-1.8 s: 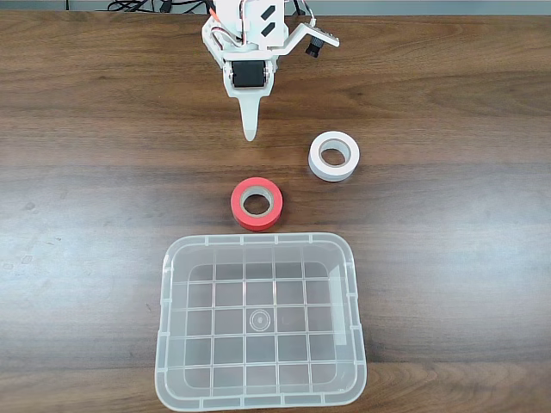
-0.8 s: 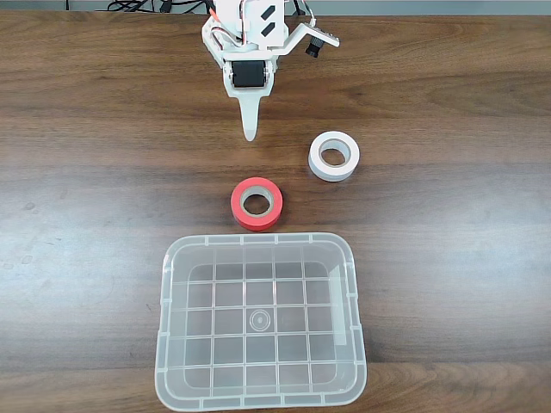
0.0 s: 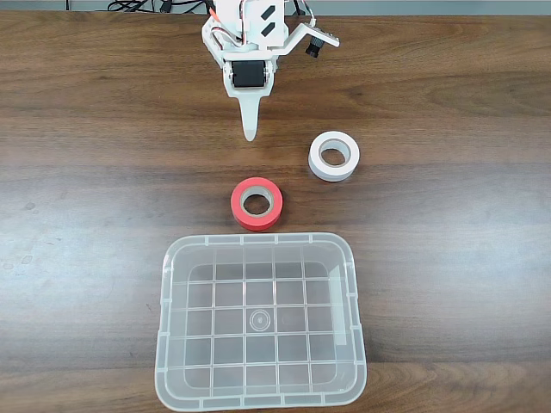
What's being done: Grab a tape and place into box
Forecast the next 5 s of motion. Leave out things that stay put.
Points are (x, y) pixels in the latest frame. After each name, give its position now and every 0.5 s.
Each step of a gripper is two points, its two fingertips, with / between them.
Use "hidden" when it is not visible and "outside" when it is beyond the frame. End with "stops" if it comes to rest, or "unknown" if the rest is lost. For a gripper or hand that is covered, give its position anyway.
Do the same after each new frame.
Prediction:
red tape roll: (257, 204) (257, 204) (257, 204) (257, 204) (257, 204) (257, 204) (256, 204) (253, 207) (250, 209) (248, 201) (248, 187)
gripper: (249, 141)/(249, 141) (249, 142)/(249, 142) (252, 141)/(252, 141) (252, 139)/(252, 139) (255, 167)/(255, 167) (255, 168)/(260, 186) (250, 177)/(255, 197) (245, 184)/(248, 195) (245, 194)/(247, 204) (245, 191)/(246, 196) (243, 163)/(245, 168)

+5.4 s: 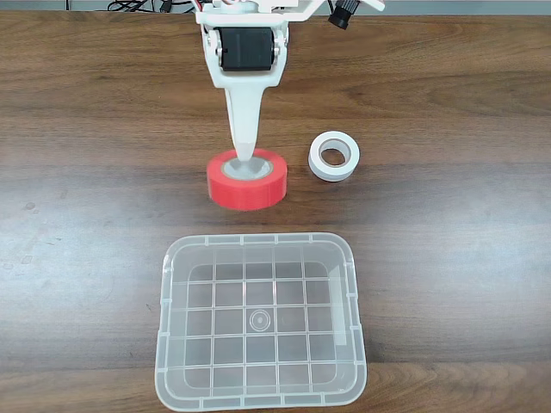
red tape roll: (247, 179) (253, 237) (259, 295) (258, 305) (256, 303) stops
gripper: (241, 157)/(243, 160) (258, 268)/(260, 274) (257, 287)/(260, 297) (257, 291)/(263, 311) (259, 245)/(259, 250) (267, 128)/(267, 129) (259, 91)/(259, 92) (258, 140)/(258, 141) (255, 144)/(255, 145) stops

